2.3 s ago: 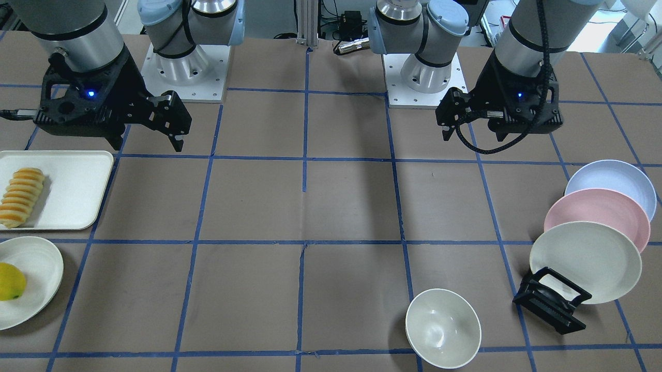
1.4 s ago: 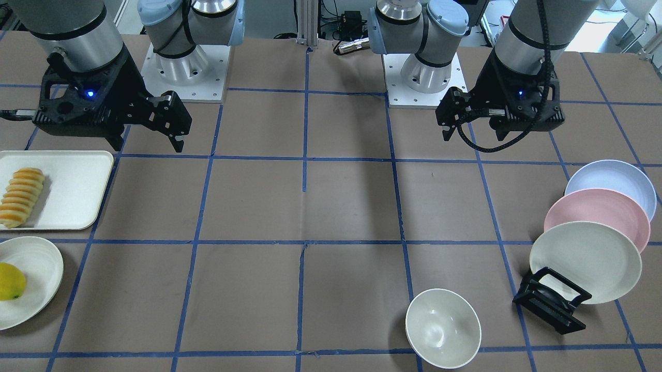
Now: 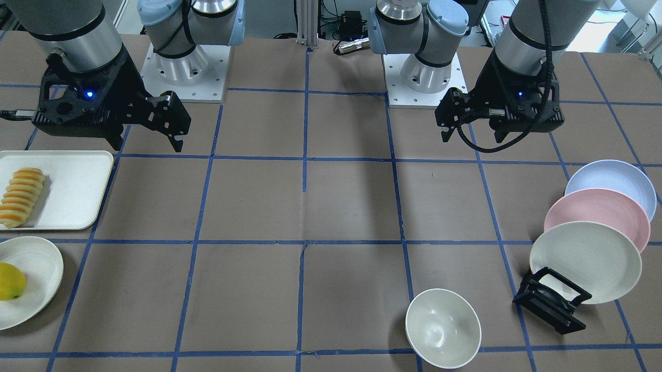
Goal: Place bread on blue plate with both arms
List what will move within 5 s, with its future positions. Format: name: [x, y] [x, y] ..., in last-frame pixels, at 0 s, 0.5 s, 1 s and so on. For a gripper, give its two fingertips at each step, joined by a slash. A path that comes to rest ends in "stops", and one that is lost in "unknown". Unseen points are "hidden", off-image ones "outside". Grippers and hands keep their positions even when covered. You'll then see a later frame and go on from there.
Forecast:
blue plate: [611, 192] [611, 192] [611, 192] [611, 192] [611, 192] [611, 192] [611, 192] [612, 190] [612, 186] [614, 183] [626, 166]
robot's left gripper: [495, 139]/[447, 139] [552, 140]/[507, 147] [629, 131]/[590, 142] outside/[651, 128] outside outside/[654, 165] outside/[645, 180] [660, 182]/[637, 186] [646, 187]/[639, 188] [656, 179]/[656, 179] outside
robot's right gripper: [177, 148]/[122, 146] [176, 147]/[121, 146] [175, 146]/[120, 145] [175, 146]/[120, 144] [174, 146]/[119, 145] [174, 146]/[119, 145] [171, 147]/[116, 146] [106, 143]/[58, 137] [67, 149]/[26, 140] [44, 170]/[7, 161] [26, 189]/outside

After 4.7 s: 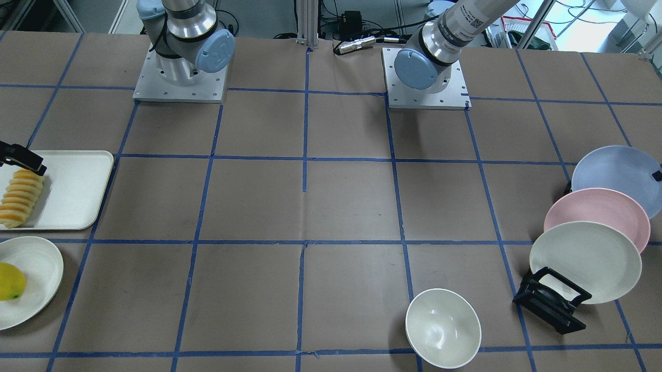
blue plate: [618, 182] [632, 156] [579, 172] [519, 192] [458, 213] [387, 228] [313, 242] [300, 238] stops
ridged yellow bread: [21, 197] [21, 197] [20, 197] [19, 197] [18, 196] [10, 194] [2, 191] [31, 214] [99, 219] [175, 220] [221, 223]
robot's left gripper: outside outside outside [659, 121]/[659, 121] [517, 193]/[517, 193] [396, 222]/[396, 222] [352, 234]/[352, 234] [338, 232]/[338, 232] [344, 229]/[332, 231] [383, 237]/[345, 242] [458, 216]/[412, 219]
robot's right gripper: [37, 178]/[0, 170] [27, 194]/outside [31, 199]/outside [29, 201]/outside [29, 203]/[4, 200] [13, 200]/[5, 199] outside [30, 220]/[24, 220] [95, 232]/[90, 232] [174, 227]/[169, 227] [254, 216]/[249, 216]

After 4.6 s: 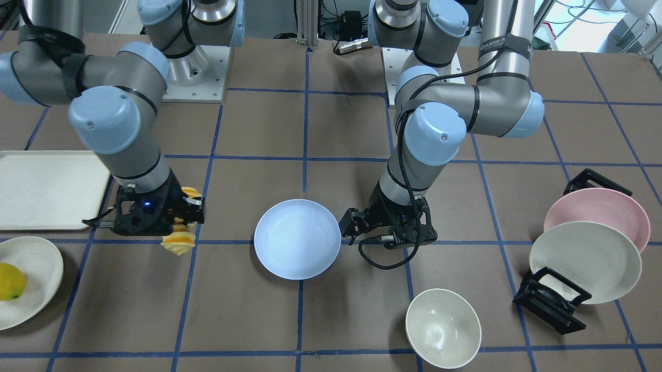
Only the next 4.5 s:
ridged yellow bread: [183, 220] [226, 224] [268, 228] [290, 232] [293, 236] stops
robot's left gripper: [390, 237]/[351, 242] [465, 212]/[418, 214] [476, 168]/[427, 169] [476, 149]/[428, 149] [485, 139]/[437, 140] stops
robot's right gripper: [185, 225]/[179, 225] [260, 216]/[255, 216] [282, 223]/[277, 223] [295, 233]/[279, 232] [302, 231]/[267, 229] [279, 237]/[237, 236] [221, 195]/[171, 194] [194, 146]/[138, 142] [199, 152]/[146, 151] [196, 157]/[141, 161]

